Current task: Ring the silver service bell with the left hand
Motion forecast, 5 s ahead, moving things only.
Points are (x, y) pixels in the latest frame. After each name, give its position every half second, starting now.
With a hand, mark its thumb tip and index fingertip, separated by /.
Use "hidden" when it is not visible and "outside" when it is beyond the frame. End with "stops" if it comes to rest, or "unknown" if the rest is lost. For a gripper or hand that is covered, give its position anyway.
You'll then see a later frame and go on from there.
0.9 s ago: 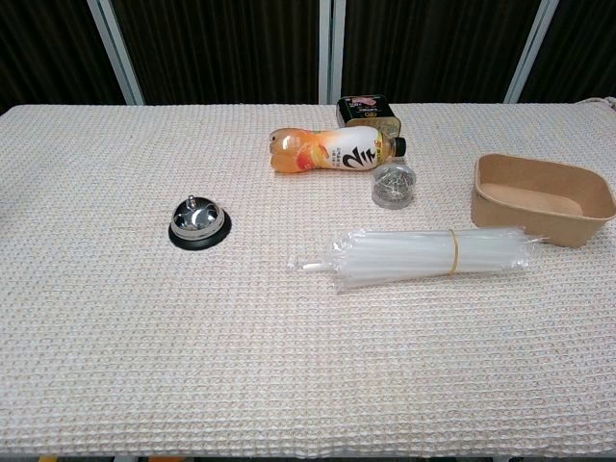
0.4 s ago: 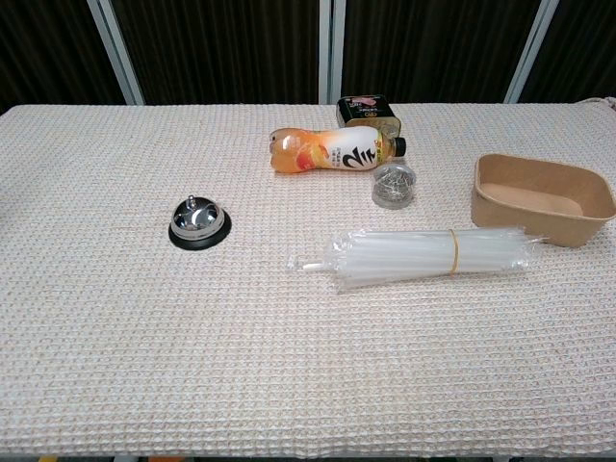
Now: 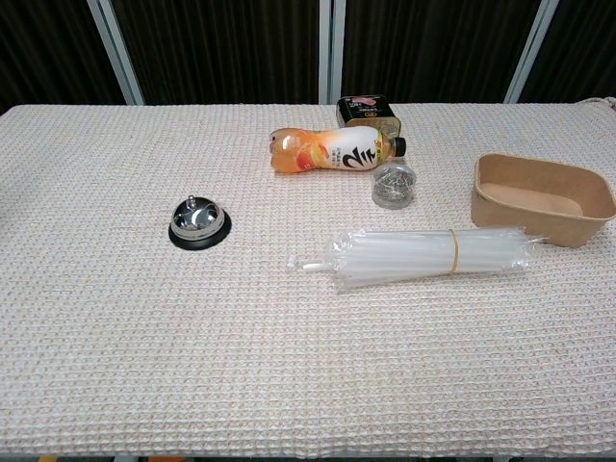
left robot hand: outside outside (17, 234)/(90, 165) (65, 235)/(129, 172) (109, 239)/(169, 181) (132, 243)/(189, 190) (133, 247)/(190, 197) (135, 242)/(189, 192) (138, 248)/(193, 198) (137, 241)/(192, 190) (135, 248)/(192, 197)

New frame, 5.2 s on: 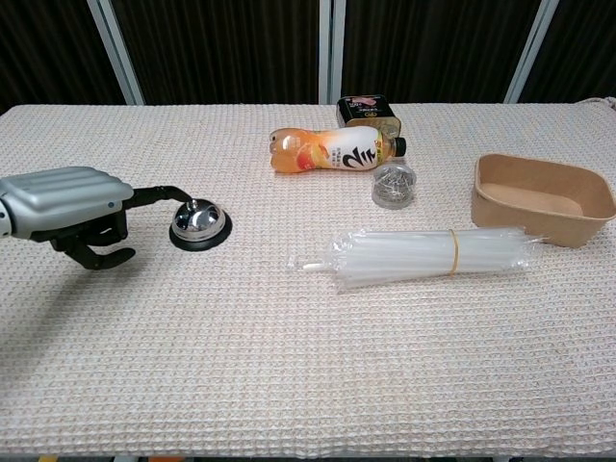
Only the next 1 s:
left robot hand: (134, 251)/(192, 200) (104, 198)/(155, 140) outside

